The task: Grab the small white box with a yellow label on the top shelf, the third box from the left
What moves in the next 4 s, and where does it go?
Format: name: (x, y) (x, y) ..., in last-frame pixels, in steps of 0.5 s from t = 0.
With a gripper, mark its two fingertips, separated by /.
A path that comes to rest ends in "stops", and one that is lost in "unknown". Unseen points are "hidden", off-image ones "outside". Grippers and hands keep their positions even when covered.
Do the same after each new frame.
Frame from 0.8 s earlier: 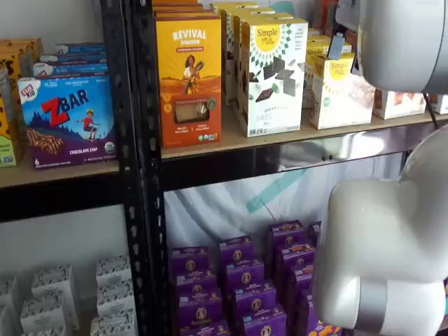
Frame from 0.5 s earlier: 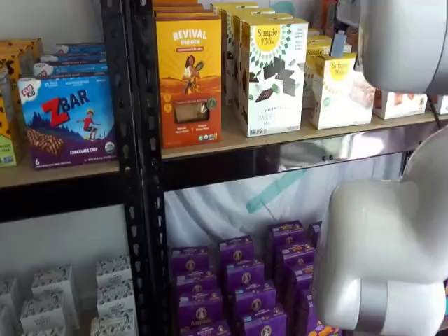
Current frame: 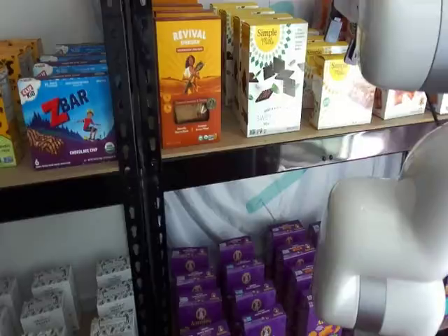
small white box with yellow label: (342, 91) (342, 91) (342, 91) (342, 91) (342, 91) (343, 91) (344, 91) (347, 93) (351, 94)
robot gripper: (349, 64)/(330, 43) (347, 73)/(328, 52) (349, 80)/(329, 57) (350, 86)/(331, 62) (347, 87)/(332, 67) (345, 87)/(334, 73) (344, 87)/(336, 77) (345, 87)/(338, 78) (348, 87)/(342, 78)

